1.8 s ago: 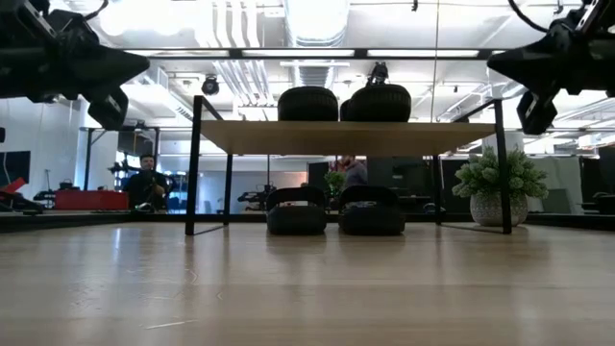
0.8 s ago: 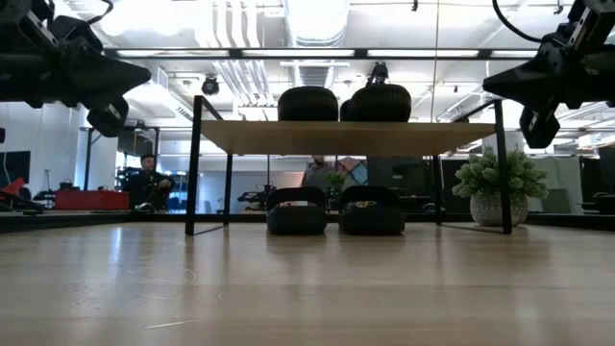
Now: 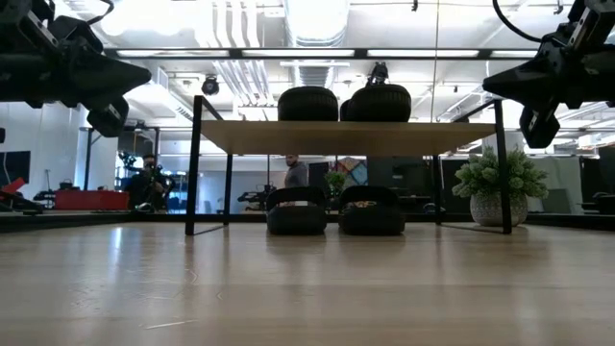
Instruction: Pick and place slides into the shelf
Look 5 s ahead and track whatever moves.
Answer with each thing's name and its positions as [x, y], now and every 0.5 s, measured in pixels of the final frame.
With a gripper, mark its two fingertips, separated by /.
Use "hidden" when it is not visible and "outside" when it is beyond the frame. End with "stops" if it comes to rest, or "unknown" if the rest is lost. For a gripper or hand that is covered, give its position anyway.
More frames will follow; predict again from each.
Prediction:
robot's right gripper: [483, 86]/[483, 86] [483, 84]/[483, 85] [494, 65]/[494, 66] [493, 66]/[493, 67] [493, 66]/[493, 67] [493, 66]/[493, 67] [493, 66]/[493, 67] [493, 66]/[493, 67] [493, 67]/[493, 67] [517, 51]/[517, 51] [517, 51]/[517, 51]

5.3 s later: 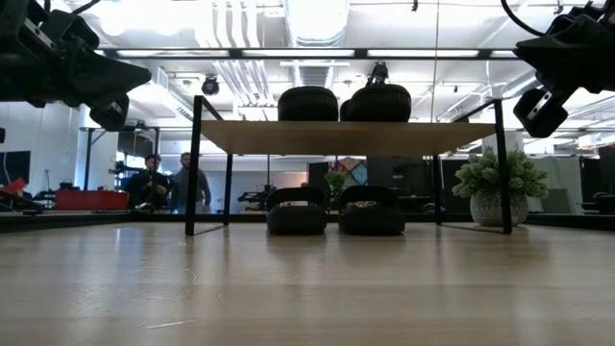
robot's right gripper: [517, 51]/[517, 51] [517, 51]/[517, 51] [517, 49]/[516, 50] [499, 62]/[498, 63] stops

